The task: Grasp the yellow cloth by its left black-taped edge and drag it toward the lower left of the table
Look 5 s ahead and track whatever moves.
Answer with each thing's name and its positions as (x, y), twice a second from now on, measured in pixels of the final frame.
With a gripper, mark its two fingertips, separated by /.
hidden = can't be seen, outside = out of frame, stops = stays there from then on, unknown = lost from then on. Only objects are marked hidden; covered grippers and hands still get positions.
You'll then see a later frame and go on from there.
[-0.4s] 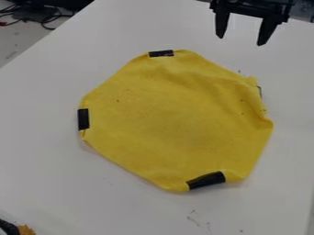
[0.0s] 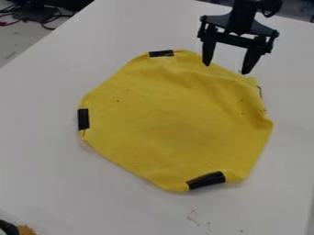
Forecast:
yellow cloth with black tape: (176, 120) (176, 120) (176, 120) (176, 120) (176, 120) (177, 120) (162, 128) (142, 138) (127, 145) (122, 148) (122, 147)
black robot gripper: (207, 65)/(244, 74) (153, 83)/(191, 88) (99, 100)/(138, 101) (72, 116)/(107, 115) (81, 131)/(101, 129) (88, 136)/(99, 134) (67, 140)/(77, 138) (43, 156)/(54, 154) (26, 174)/(37, 171) (13, 176)/(36, 170) (2, 169)/(43, 158)

